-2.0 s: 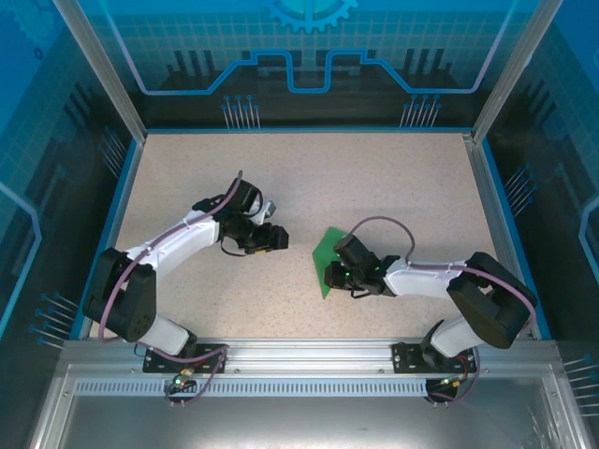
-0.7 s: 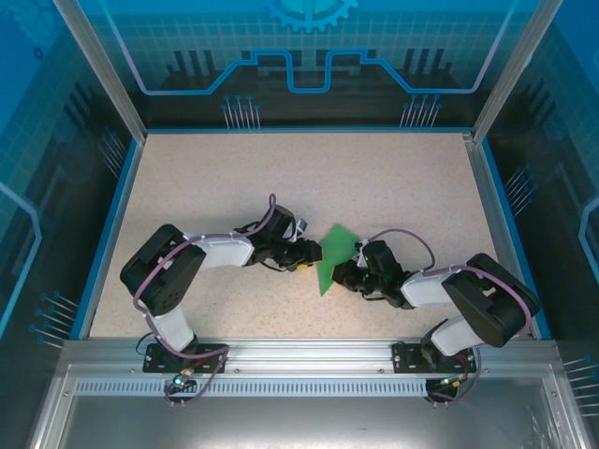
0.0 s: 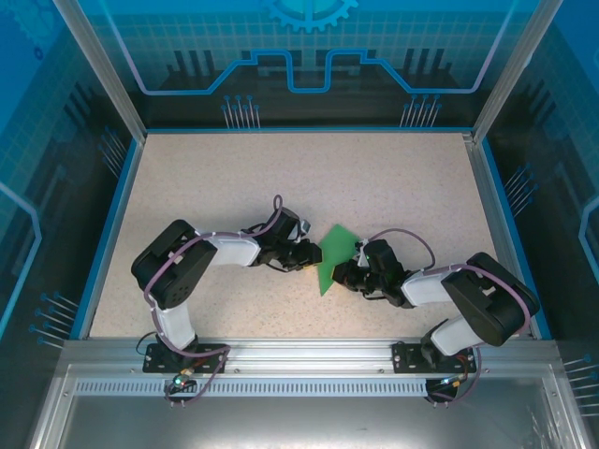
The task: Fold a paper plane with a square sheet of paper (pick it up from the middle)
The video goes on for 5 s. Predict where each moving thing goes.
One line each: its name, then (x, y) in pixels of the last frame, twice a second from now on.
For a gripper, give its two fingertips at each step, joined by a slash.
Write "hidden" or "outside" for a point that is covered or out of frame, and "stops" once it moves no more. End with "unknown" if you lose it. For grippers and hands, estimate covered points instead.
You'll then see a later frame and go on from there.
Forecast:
robot's left gripper: (317, 263)/(322, 261) (318, 260)/(319, 260) (318, 259)/(320, 259) (318, 261)/(319, 261) (318, 260)/(319, 260) (319, 262)/(322, 262) (327, 263)/(329, 263) (326, 267)/(329, 268) stops
robot's right gripper: (333, 274)/(334, 275) (335, 272)/(337, 274) (339, 268)/(342, 269) (335, 261)/(337, 263) (332, 269)/(334, 270) (332, 271)/(334, 272) (333, 271)/(334, 272) stops

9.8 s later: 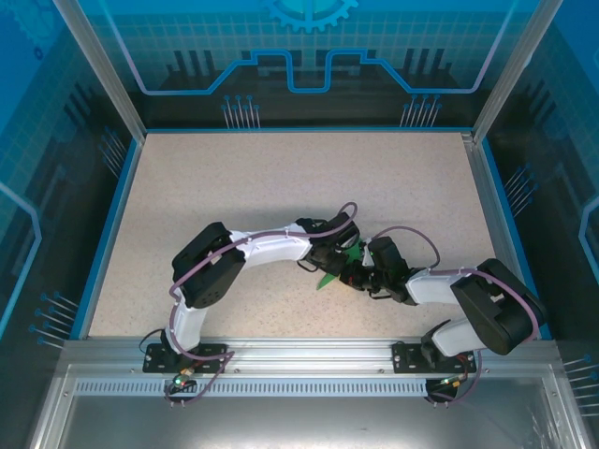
robot's left gripper: (332, 266)/(334, 267) (332, 268)/(333, 269) (332, 268)/(334, 269) (332, 266)/(334, 268) (331, 266)/(334, 267) (332, 266)/(335, 269) (329, 266)/(339, 274) (318, 271)/(328, 279) (308, 277)/(316, 283) stops
robot's right gripper: (339, 276)/(339, 276) (343, 270)/(343, 270) (355, 258)/(358, 260) (351, 248)/(356, 253) stops

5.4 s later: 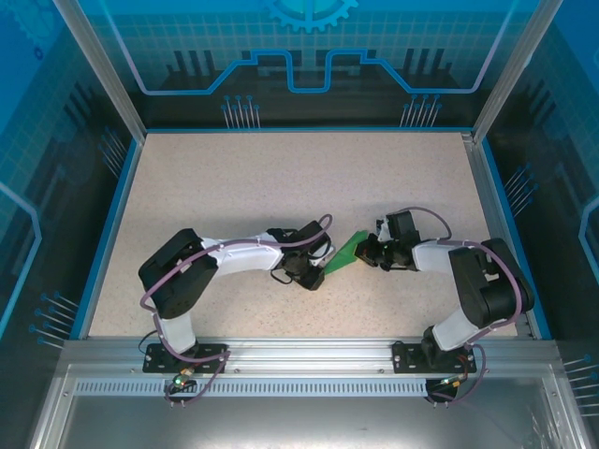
robot's left gripper: (311, 280)/(316, 284) (319, 265)/(324, 267) (323, 269)/(326, 270) (324, 271)/(326, 272) (321, 270)/(324, 271) (320, 267)/(323, 269) (322, 265)/(325, 267) stops
robot's right gripper: (355, 254)/(355, 254) (354, 253)/(354, 253) (354, 252)/(354, 252) (354, 252)/(354, 252) (353, 252)/(353, 252) (351, 250)/(354, 252) (353, 248)/(358, 252) (345, 255)/(345, 255) stops

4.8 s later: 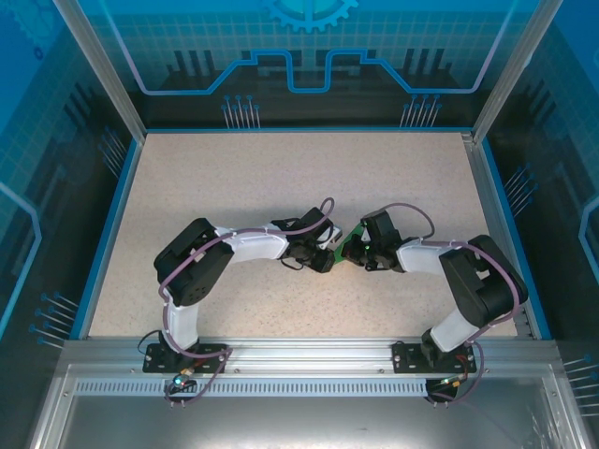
robot's left gripper: (324, 264)/(328, 266) (318, 267)/(322, 270) (313, 272)/(316, 274) (315, 265)/(317, 266) (325, 267)/(325, 267) (321, 268)/(321, 268) (311, 276)/(311, 276) (318, 266)/(318, 266) (323, 267)/(323, 267) stops

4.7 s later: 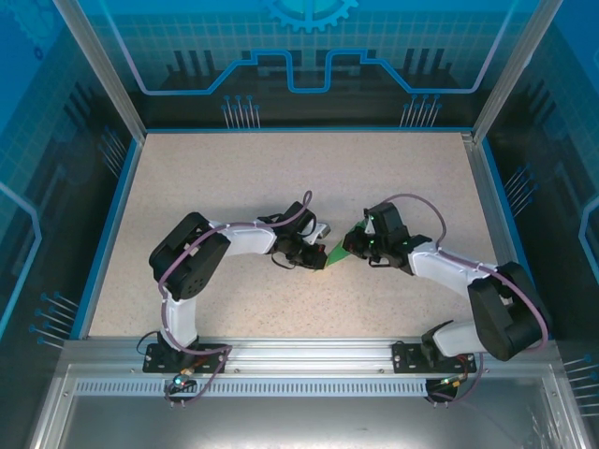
robot's right gripper: (344, 244)/(345, 244) (333, 251)/(333, 251) (336, 250)/(336, 250) (344, 243)/(344, 243) (355, 234)/(355, 234) (370, 226)/(370, 226) (343, 239)/(343, 239) (332, 249)/(332, 249) (340, 239)/(340, 239) (348, 230)/(348, 230) (357, 218)/(357, 218)

